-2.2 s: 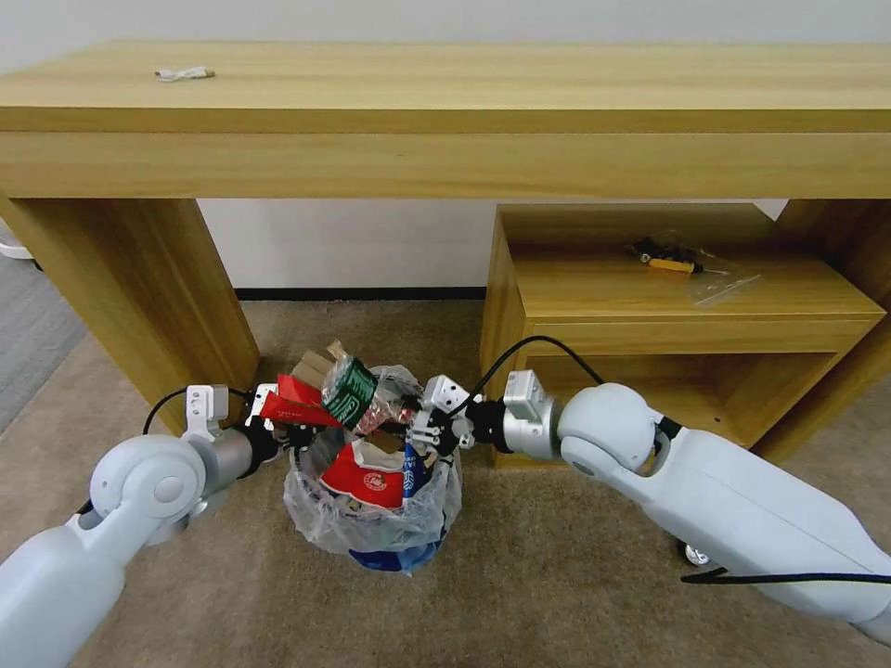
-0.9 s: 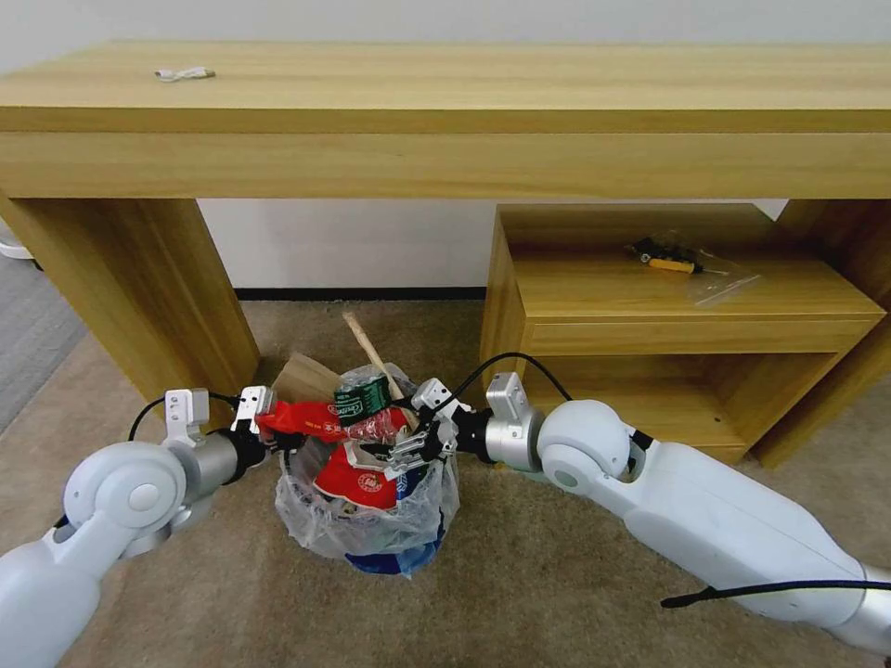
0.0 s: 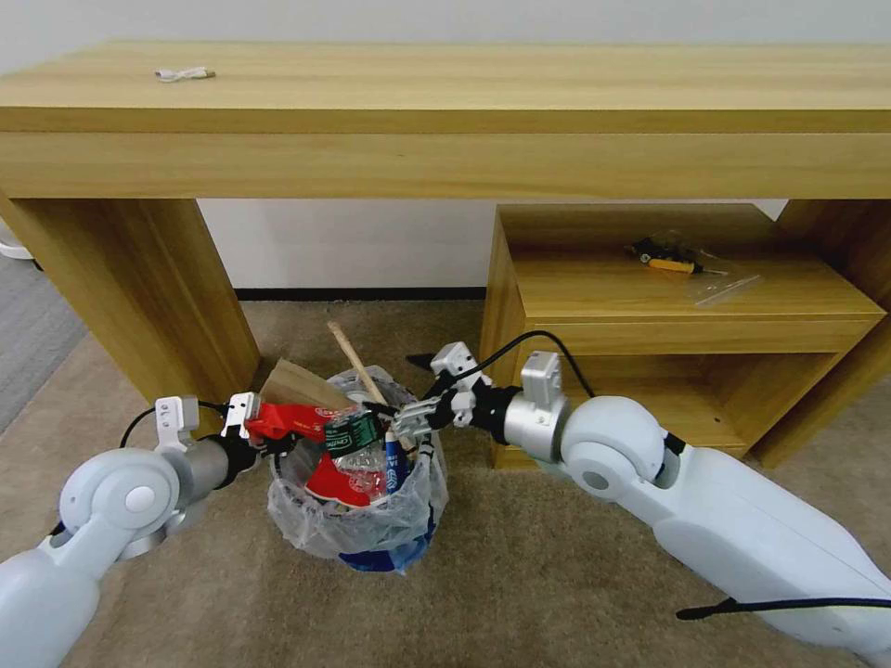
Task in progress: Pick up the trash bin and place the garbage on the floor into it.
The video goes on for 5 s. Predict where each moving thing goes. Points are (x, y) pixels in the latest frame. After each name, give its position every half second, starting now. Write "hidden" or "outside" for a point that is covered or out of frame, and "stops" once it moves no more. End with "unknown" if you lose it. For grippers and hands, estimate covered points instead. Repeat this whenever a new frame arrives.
blue trash bin with plastic liner: (358, 472) (338, 486) (340, 480) (343, 483) (349, 497) (355, 511) (359, 520) (359, 522) (360, 523) (359, 516) (354, 510)
crushed plastic bottle with green label: (358, 448) (343, 461) (344, 455) (345, 458) (352, 472) (358, 486) (362, 495) (363, 497) (363, 498) (362, 492) (356, 486)
crushed red soda can: hidden (693, 537) hidden hidden hidden hidden (610, 536) (601, 535) (593, 534) (590, 532) (600, 503)
robot's left gripper: (298, 431) (282, 441) (283, 438) (285, 441) (292, 450) (298, 471) (302, 475) (302, 481) (301, 476) (301, 470) (295, 462)
robot's right gripper: (400, 382) (498, 360) (526, 392) (610, 425) (661, 456) (683, 468) (674, 501) (623, 535) (596, 552) (590, 550) (606, 525)

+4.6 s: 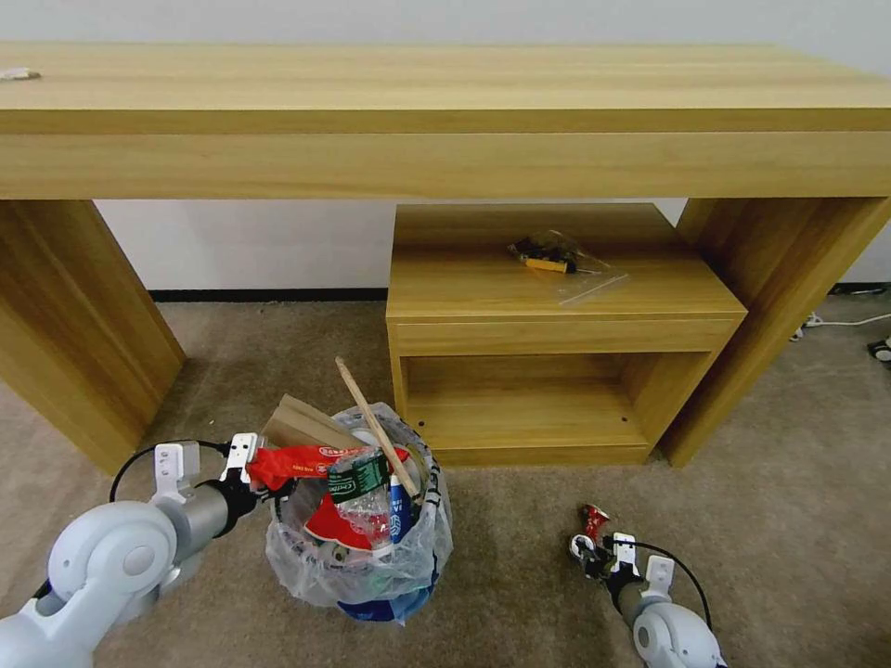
blue trash bin with plastic liner: (359, 515) (352, 509) (347, 501) (346, 484) (345, 478) (344, 480) (348, 481) (352, 481) (351, 483) (341, 481) (316, 493)
crushed plastic bottle with green label: (362, 491) (355, 484) (351, 476) (348, 460) (348, 454) (347, 457) (348, 460) (348, 460) (346, 458) (336, 456) (311, 471)
crushed red soda can: (589, 532) (603, 495) (536, 419) (439, 389) (361, 383) (347, 404) (353, 425) (366, 438) (371, 444) (361, 443) (335, 455)
robot's left gripper: (300, 468) (295, 461) (290, 455) (292, 434) (294, 424) (295, 427) (298, 432) (298, 433) (296, 436) (283, 441) (265, 454)
robot's right gripper: (590, 550) (606, 515) (544, 448) (457, 406) (377, 410) (363, 432) (365, 424) (376, 413) (377, 392) (469, 362) (617, 405)

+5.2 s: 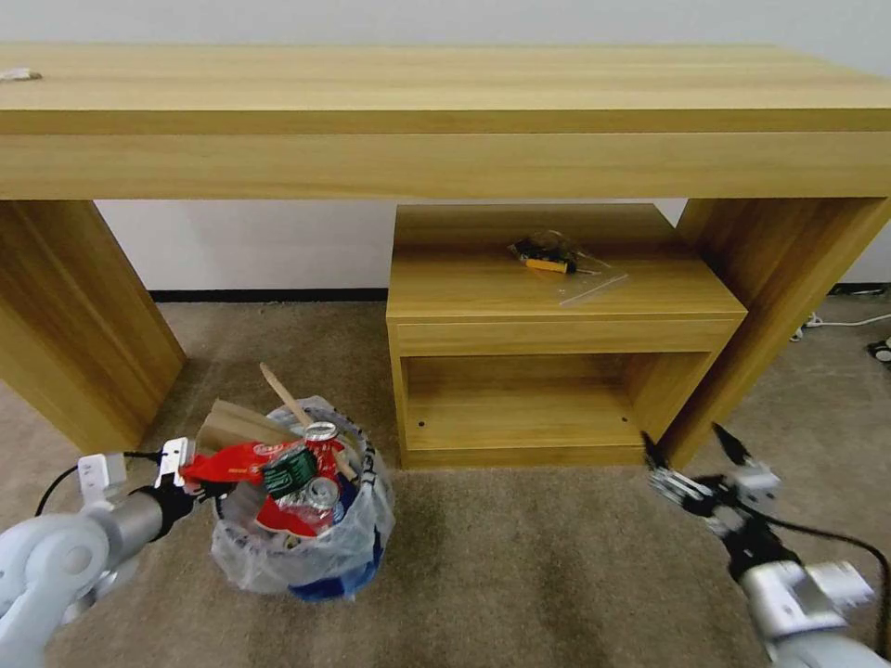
blue trash bin with plastic liner: (302, 502) (287, 519) (284, 534) (288, 536) (292, 537) (299, 529) stops
crushed plastic bottle with green label: (298, 481) (283, 500) (281, 514) (284, 516) (287, 518) (295, 505) stops
crushed red soda can: (322, 465) (308, 480) (305, 497) (308, 499) (310, 501) (320, 490) (329, 494) stops
robot's left gripper: (243, 467) (225, 486) (224, 501) (231, 508) (234, 510) (235, 507) (223, 497) (201, 502) (151, 495) (110, 498) (172, 529)
robot's right gripper: (684, 440) (719, 454) (718, 443) (715, 438) (711, 433) (705, 434) (696, 437) (691, 439) (685, 442) (669, 457) (686, 488)

